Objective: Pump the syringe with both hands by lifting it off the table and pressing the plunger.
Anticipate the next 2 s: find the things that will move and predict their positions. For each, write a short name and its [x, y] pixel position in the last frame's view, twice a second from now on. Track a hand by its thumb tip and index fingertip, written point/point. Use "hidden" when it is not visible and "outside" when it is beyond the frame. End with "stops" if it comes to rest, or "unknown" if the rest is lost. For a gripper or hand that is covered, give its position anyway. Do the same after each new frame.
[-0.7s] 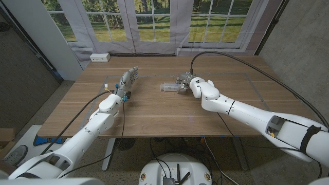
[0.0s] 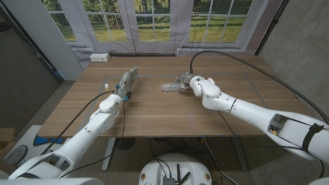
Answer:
right robot hand: [179, 91]/[176, 82] [178, 93]/[174, 80] [175, 91]/[172, 76] [175, 86]/[173, 71] [177, 80]/[175, 65]

